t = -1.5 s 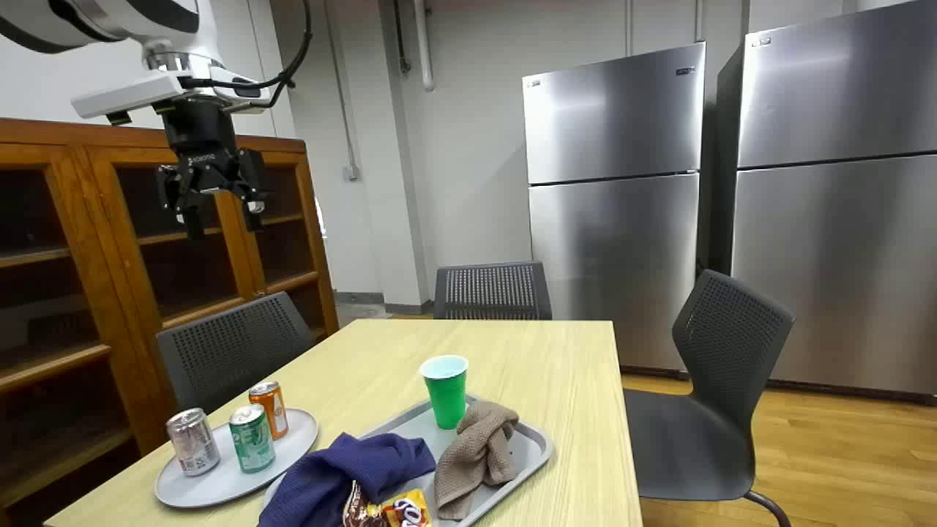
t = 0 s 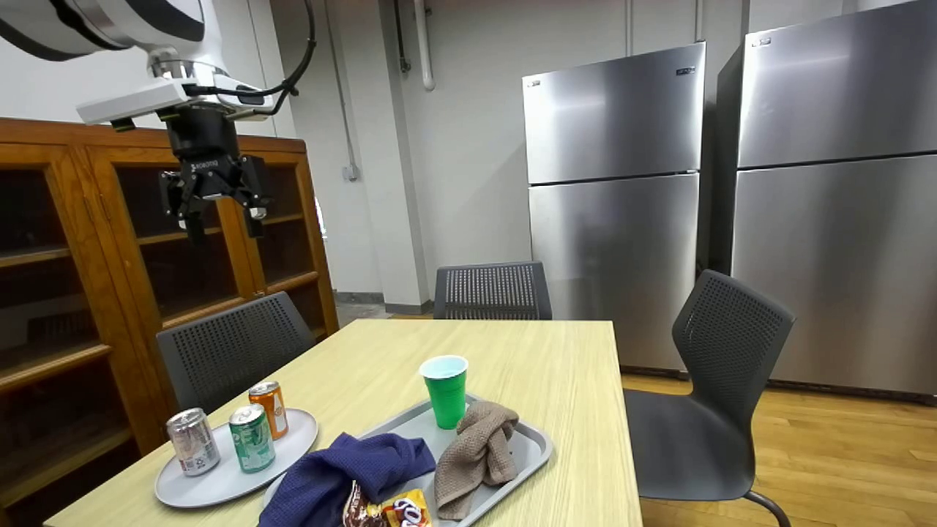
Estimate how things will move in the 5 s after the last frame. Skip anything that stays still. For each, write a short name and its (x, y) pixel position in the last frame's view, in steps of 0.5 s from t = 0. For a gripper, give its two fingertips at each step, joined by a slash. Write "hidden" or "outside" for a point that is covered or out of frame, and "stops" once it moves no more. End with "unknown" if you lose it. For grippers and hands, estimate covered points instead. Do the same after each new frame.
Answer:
gripper: (260, 237)/(204, 246) (277, 256)/(226, 264) (303, 273)/(259, 281) (332, 292)/(296, 300) (347, 321)/(318, 325) (352, 348)/(327, 347) (349, 373)/(328, 365) (347, 395)/(331, 380) (344, 420)/(334, 400) (339, 452)/(334, 427) (328, 483)/(330, 455)

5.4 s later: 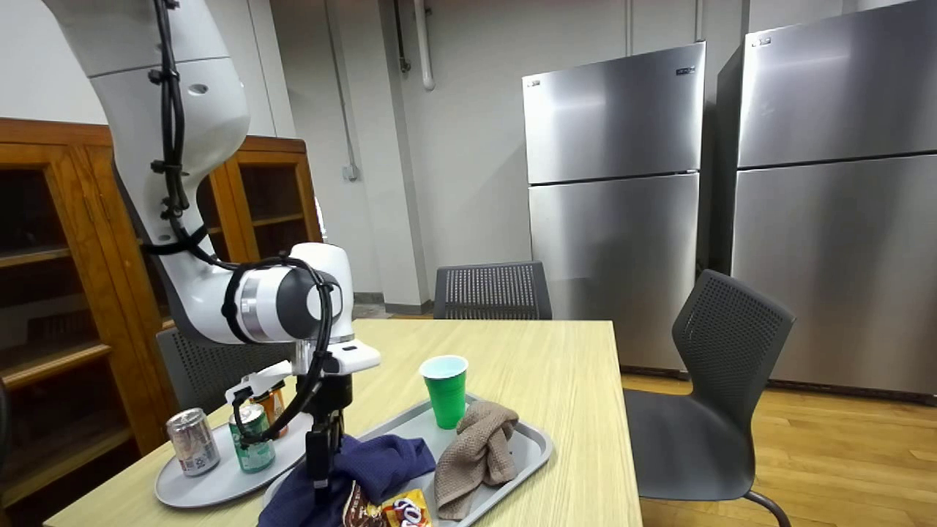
navy blue cloth: (344, 480) (347, 480) (351, 462) (361, 423) (371, 396) (364, 379) (354, 363) (345, 348) (350, 359) (357, 372) (363, 385)
gripper: (327, 500)/(333, 473) (342, 492)/(344, 481) (357, 444)/(357, 443) (363, 383)/(363, 382) (354, 343)/(354, 342) (347, 317)/(346, 317) (343, 306)/(342, 306) (338, 305)/(338, 305) (341, 323)/(340, 323) (344, 345)/(344, 345) (359, 357)/(359, 357)

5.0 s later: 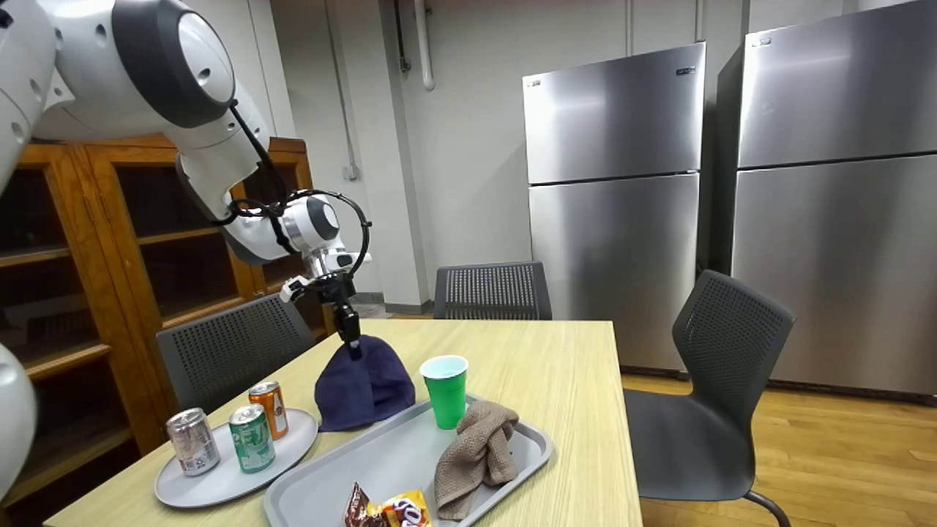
gripper: (359, 357)/(359, 357) (359, 367)/(358, 367) (364, 351)/(356, 353) (363, 319)/(352, 322) (372, 306)/(360, 308) (388, 319)/(376, 318) (407, 329)/(394, 322) (417, 331)/(401, 324) (417, 332)/(402, 325) (422, 336)/(406, 328) (435, 347)/(419, 339)

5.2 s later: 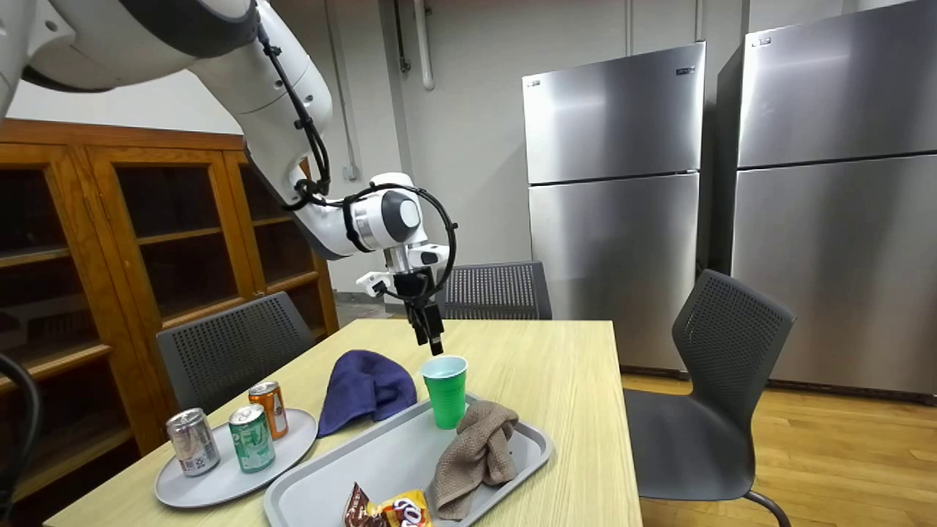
green plastic cup: (447, 391) (447, 391) (448, 390) (447, 384) (442, 362) (441, 353) (441, 350) (439, 357) stops
gripper: (440, 353)/(424, 344) (445, 366)/(431, 358) (445, 369)/(440, 365) (444, 363)/(443, 363) (438, 341)/(437, 341) (436, 326)/(435, 325) (437, 330)/(436, 330) (436, 338)/(435, 338) (438, 334)/(433, 331) (440, 311)/(428, 305) (444, 298)/(431, 291)

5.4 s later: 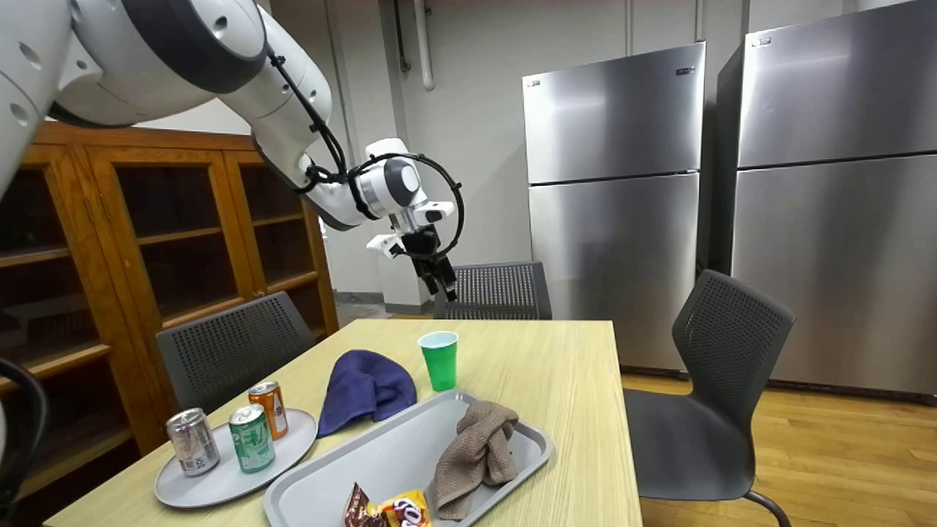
brown cloth: (476, 455) (476, 455) (476, 455) (476, 455) (476, 455) (475, 456) (475, 456) (477, 454) (478, 451) (482, 433) (491, 410)
gripper: (454, 299)/(436, 293) (468, 310)/(443, 308) (469, 334)/(439, 332) (474, 368)/(440, 366) (481, 398)/(445, 395) (494, 427)/(457, 422) (500, 441)/(464, 433) (507, 432)/(473, 424) (503, 432)/(486, 428) (501, 413)/(496, 413) (500, 379)/(495, 379)

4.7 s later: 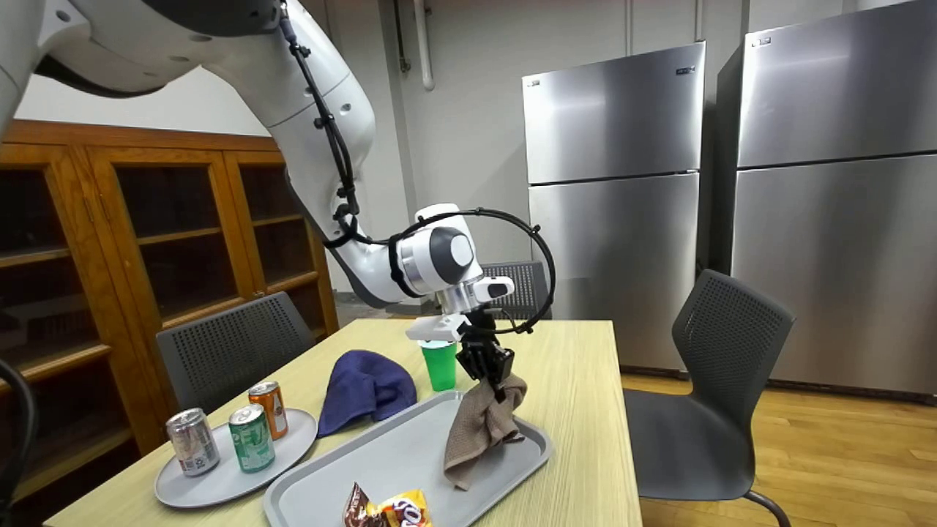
brown cloth: (483, 426) (495, 402) (506, 378) (518, 357) (529, 351) (530, 361) (530, 374) (532, 378) (534, 380) stops
gripper: (502, 401)/(497, 400) (501, 370)/(497, 370) (510, 345)/(506, 345) (523, 334)/(519, 334) (535, 331)/(531, 331) (537, 344)/(533, 343) (538, 363)/(535, 363) (546, 365)/(533, 365) (549, 346)/(521, 347) (536, 328)/(509, 328) (521, 316)/(492, 314)

